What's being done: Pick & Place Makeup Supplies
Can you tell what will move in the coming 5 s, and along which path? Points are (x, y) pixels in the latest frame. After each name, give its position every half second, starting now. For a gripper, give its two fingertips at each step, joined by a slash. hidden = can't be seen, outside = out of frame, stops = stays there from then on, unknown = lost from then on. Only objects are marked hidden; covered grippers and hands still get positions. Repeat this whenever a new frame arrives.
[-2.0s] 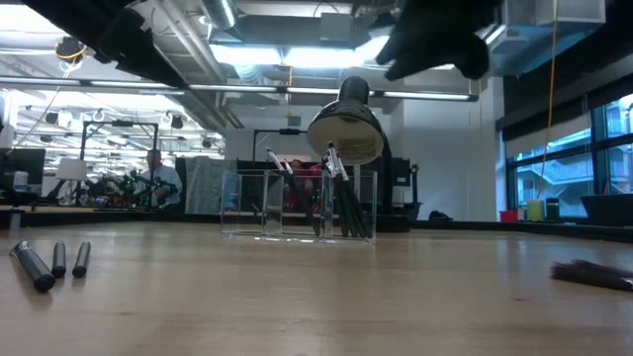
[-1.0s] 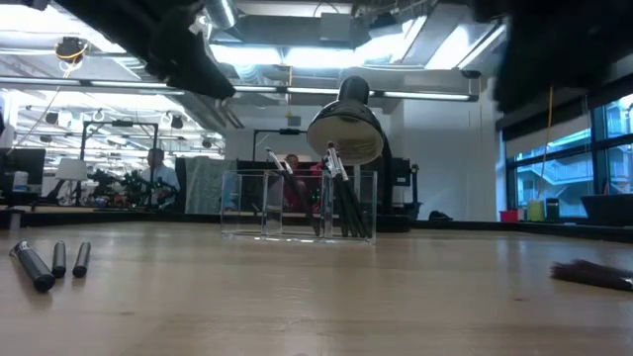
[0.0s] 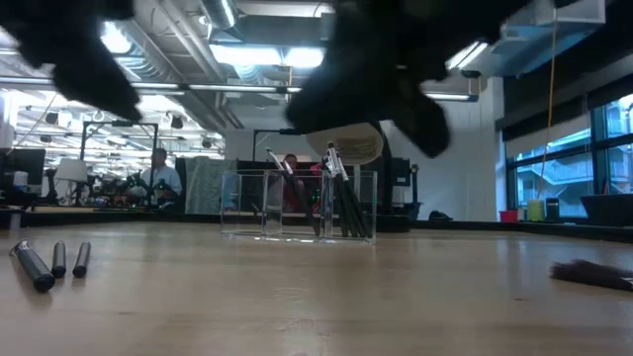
thin black makeup brush: (82, 258) (82, 258) (91, 257) (136, 254) (197, 218) (258, 161) hidden hidden (237, 190) (264, 142) (288, 132)
robot's left gripper: (144, 118)/(143, 103) (99, 120)/(85, 113) (127, 72)/(126, 62) (130, 70)/(129, 60) (129, 70)/(128, 59) (128, 72)/(127, 61) (128, 72)/(127, 61) (128, 72)/(127, 61) (123, 79)/(120, 68) (119, 88)/(117, 77) (134, 84)/(136, 76)
robot's right gripper: (283, 120)/(289, 128) (108, 163)/(124, 168) (77, 217)/(110, 222) (109, 248)/(137, 248) (166, 272)/(170, 272) (214, 202)/(218, 201) (279, 69)/(282, 68) outside (176, 124)/(181, 126) (246, 113)/(249, 116) (258, 77)/(261, 79)

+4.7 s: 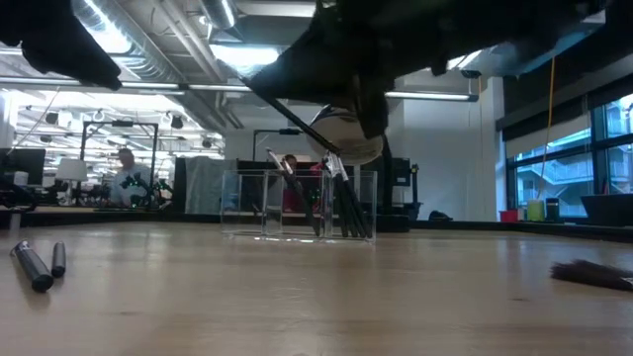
thin black makeup brush: (282, 110) (292, 147) (302, 184) (310, 195) (302, 196) stops
thin black makeup brush: (59, 258) (59, 258) (59, 258) (59, 258) (59, 258) (60, 258) (65, 257) (74, 256) (87, 254) (107, 252) (124, 250)
robot's left gripper: (122, 85)/(121, 75) (138, 87)/(140, 81) (139, 89)/(140, 84) (138, 90)/(140, 84) (138, 90)/(140, 84) (143, 91)/(146, 86) stops
robot's right gripper: (255, 86)/(256, 88) (270, 86)/(274, 87) (282, 119)/(286, 119) (281, 119)/(291, 121) (231, 82)/(242, 89) (110, 160)/(131, 166) (53, 204)/(79, 209) (71, 231)/(95, 233) (88, 232)/(111, 233) (82, 223)/(104, 223) (116, 265)/(124, 264)

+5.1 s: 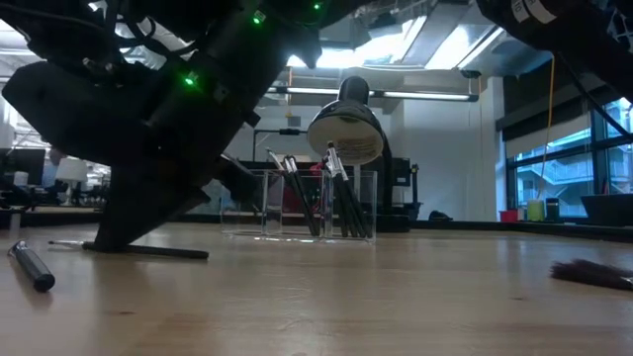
thin black makeup brush: (128, 249) (168, 205) (209, 161) (249, 117) (306, 120) (362, 123) (308, 116) (289, 130) (291, 159) (294, 188) (295, 194)
robot's right gripper: (119, 265)/(122, 265) (122, 254)/(125, 254) (177, 143)/(180, 143) (231, 113)/(234, 113) (231, 205)/(235, 204) (305, 119)/(307, 120) (278, 106)/(280, 108) (285, 107)/(287, 108) (281, 129)/(288, 131) (263, 103)/(269, 107) (95, 130)/(111, 137)

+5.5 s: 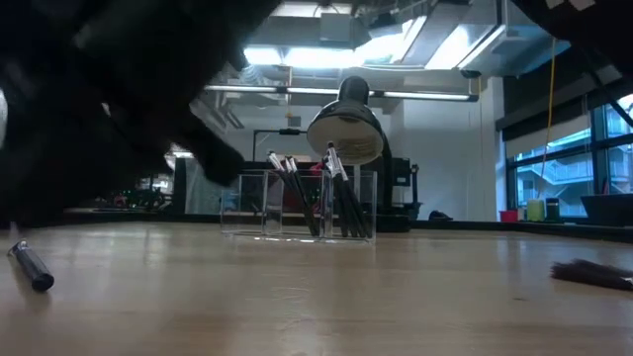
medium black and silver makeup brush: (32, 265) (31, 265) (28, 266) (33, 265) (79, 260) (160, 258) (278, 234) (361, 190) (396, 148) (379, 139) (391, 160)
robot's left gripper: (149, 103)/(152, 97) (150, 102)/(153, 96) (150, 102)/(154, 95) (151, 101)/(154, 95) (151, 101)/(154, 95) (148, 104)/(150, 98) (143, 111)/(146, 105) stops
robot's right gripper: (0, 205)/(28, 209) (15, 229)/(41, 231) (6, 226)/(69, 227) outside/(61, 257) (73, 286)/(84, 284) (100, 285)/(110, 283) (279, 225)/(284, 221) (332, 225)/(337, 220) (355, 128)/(360, 126) (358, 133)/(363, 130) (366, 191)/(371, 192)

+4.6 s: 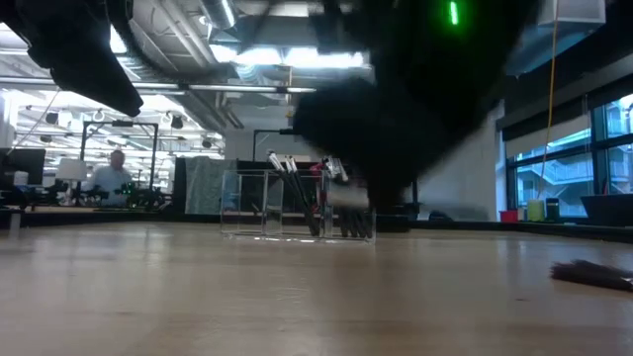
medium black and silver makeup brush: (408, 206) (385, 144) (361, 117) (344, 118) (339, 130) (340, 168) (340, 188) stops
robot's left gripper: (140, 114)/(142, 107) (144, 111)/(147, 105) (148, 108)/(152, 101) stops
robot's right gripper: (373, 198)/(377, 195) (366, 157)/(370, 159) (355, 98)/(359, 101) (336, 112)/(339, 113) (328, 128)/(331, 129) (341, 125)/(346, 126) (344, 131)/(354, 134) (290, 122)/(297, 127) (296, 153)/(298, 154) (324, 122)/(326, 122) (457, 91)/(459, 95)

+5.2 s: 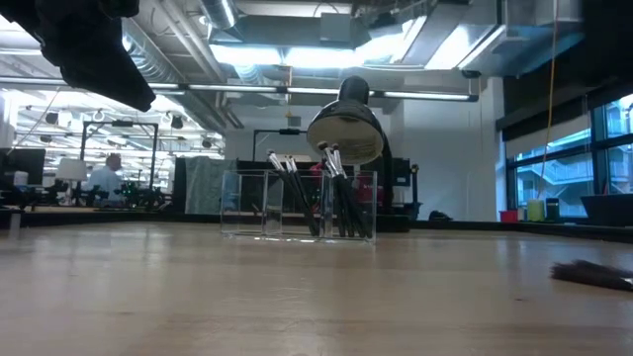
robot's left gripper: (151, 108)/(155, 101) (157, 103)/(161, 94) (157, 103)/(161, 95) (158, 102)/(161, 94) (158, 102)/(162, 94) (163, 97)/(167, 90) (228, 57)/(227, 50) (386, 84)/(394, 74) (499, 119)/(516, 118) (537, 152)/(548, 143) outside
robot's right gripper: (583, 75)/(584, 82) outside outside outside outside outside (565, 106)/(568, 112) outside (474, 34)/(476, 34) (512, 109)/(512, 110) (519, 131)/(519, 132)

